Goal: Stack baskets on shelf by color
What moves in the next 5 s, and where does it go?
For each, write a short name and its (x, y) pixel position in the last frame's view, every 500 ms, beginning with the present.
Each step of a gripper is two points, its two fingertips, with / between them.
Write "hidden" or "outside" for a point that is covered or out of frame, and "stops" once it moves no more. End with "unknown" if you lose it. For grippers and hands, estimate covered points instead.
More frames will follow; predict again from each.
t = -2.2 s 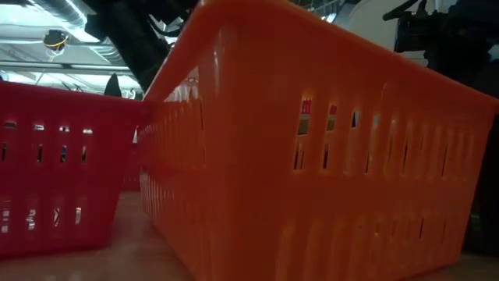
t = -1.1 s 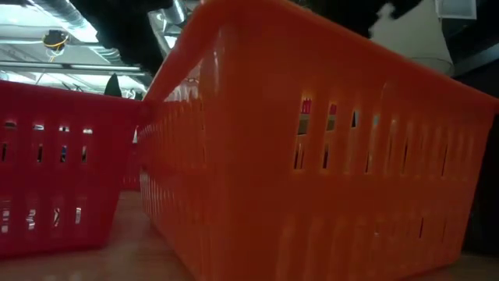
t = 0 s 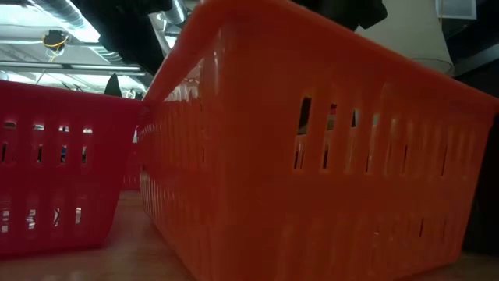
robot's left gripper: (173, 80)/(172, 78) (173, 81)/(172, 78) (158, 58)/(152, 50) (129, 23)/(118, 13) (130, 23)/(120, 14) (129, 25)/(119, 16) (129, 25)/(119, 16) (129, 25)/(119, 15) (129, 25)/(120, 16) (135, 24)/(128, 16) (136, 24)/(128, 16)
robot's right gripper: (243, 166)/(242, 163) (253, 140)/(253, 140) (266, 38)/(266, 38) outside (218, 47)/(218, 47) (216, 59)/(216, 59) (215, 61)/(215, 61) (214, 61)/(216, 61) (228, 44)/(231, 44) (322, 44)/(312, 51) (269, 90)/(254, 94)

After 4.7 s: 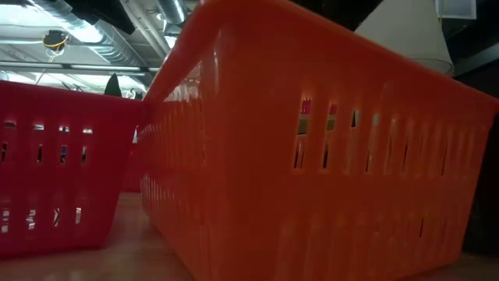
orange plastic basket: (306, 147) (306, 147) (306, 147) (196, 160) (253, 17) (259, 20) (264, 86) (270, 144) (293, 170) stops
pink plastic basket: (43, 168) (43, 168) (43, 168) (31, 164) stops
robot's left gripper: (135, 24)/(128, 16) (136, 24)/(128, 16) (136, 24)/(128, 16) (135, 24)/(128, 16) (135, 24)/(128, 17) (147, 34)/(144, 28) stops
robot's right gripper: (315, 73)/(297, 79) (257, 111)/(242, 115) (253, 154)/(241, 154) (229, 109)/(229, 109) outside outside (293, 66)/(293, 66) (292, 107)/(292, 107) (286, 95)/(286, 96) (317, 83)/(315, 85) (323, 50)/(308, 63)

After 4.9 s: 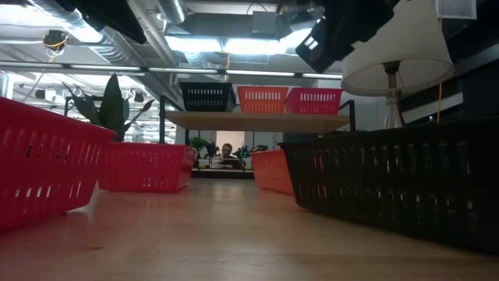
orange plastic basket: (290, 172) (290, 172) (297, 153) (303, 134) (240, 26) (234, 16) (253, 59) (264, 74) (266, 76) (264, 78) (262, 88)
robot's right gripper: (330, 56)/(318, 66) (319, 112)/(303, 119) (326, 170)/(309, 164) (320, 135)/(319, 135) outside outside (254, 49)/(254, 49) (258, 64)/(258, 63) (262, 66)/(262, 66) (261, 67)/(261, 66) (259, 71)/(260, 70)

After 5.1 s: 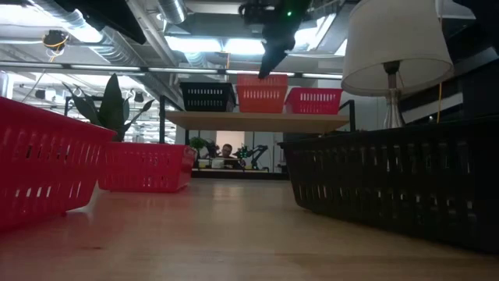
pink plastic basket: (33, 164) (33, 164) (33, 164) (33, 164) (33, 164) (156, 169) (279, 173) (304, 174) (304, 174) (304, 174) (297, 174)
black plastic basket: (413, 183) (413, 183) (413, 183) (413, 183) (413, 183) (434, 182) (456, 181) (460, 181) (460, 181) (407, 177) (347, 175)
robot's left gripper: (148, 35)/(144, 30) (148, 35)/(144, 30) (149, 40)/(148, 33) outside outside (127, 190)/(127, 190) (246, 113)/(246, 113) (155, 24)/(155, 24) (150, 54)/(148, 47) (168, 66)/(168, 60) (179, 71)/(179, 65)
robot's right gripper: (258, 78)/(258, 77) (259, 60)/(260, 61) (384, 1)/(370, 16) outside/(481, 22) (497, 18)/(465, 37) outside/(455, 9) outside/(447, 13) (399, 71)/(384, 77) (471, 133)/(449, 139) (356, 185)/(344, 180) (270, 133)/(266, 130)

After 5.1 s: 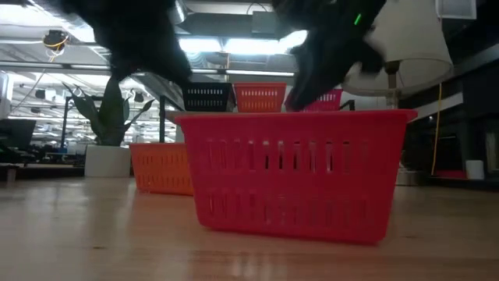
pink plastic basket: (295, 174) (295, 174) (295, 174) (341, 176) (341, 176) (341, 176) (341, 176) (320, 167) (236, 133) (261, 142) (395, 176)
robot's left gripper: (189, 78)/(191, 73) (262, 100)/(263, 90) (161, 150)/(143, 140) (278, 113)/(277, 105) (287, 90)/(287, 80) (234, 19)/(228, 5) (226, 29)/(217, 13) (284, 89)/(280, 72) (219, 182)/(214, 180) (287, 90)/(287, 81) (205, 117)/(194, 109)
robot's right gripper: (288, 116)/(284, 113) (391, 58)/(384, 62) (408, 70)/(398, 74) (433, 53)/(411, 64) (434, 100)/(402, 106) (396, 145)/(370, 143) (483, 63)/(433, 78) (427, 130)/(409, 130) (427, 131)/(409, 130) (425, 131)/(408, 130) (444, 129)/(423, 131)

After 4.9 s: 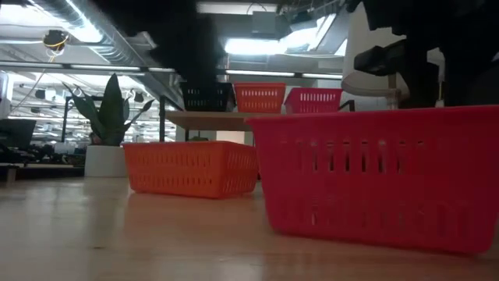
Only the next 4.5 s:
pink plastic basket: (386, 178) (429, 166) (441, 179) (441, 179) (441, 179) (440, 147) (427, 101) (353, 18) (315, 6) (309, 53)
robot's left gripper: (225, 98)/(217, 89) (312, 116)/(308, 103) (253, 134)/(247, 129) (211, 57)/(207, 52) (212, 58)/(211, 53) (212, 58)/(211, 54) (211, 57)/(210, 53) (205, 49)/(201, 44) (185, 12)/(178, 5) (188, 12)/(181, 7)
robot's right gripper: (439, 129)/(418, 130) (428, 107)/(415, 105) outside/(483, 3) outside outside outside outside outside (338, 5)/(338, 5) (324, 58)/(324, 58)

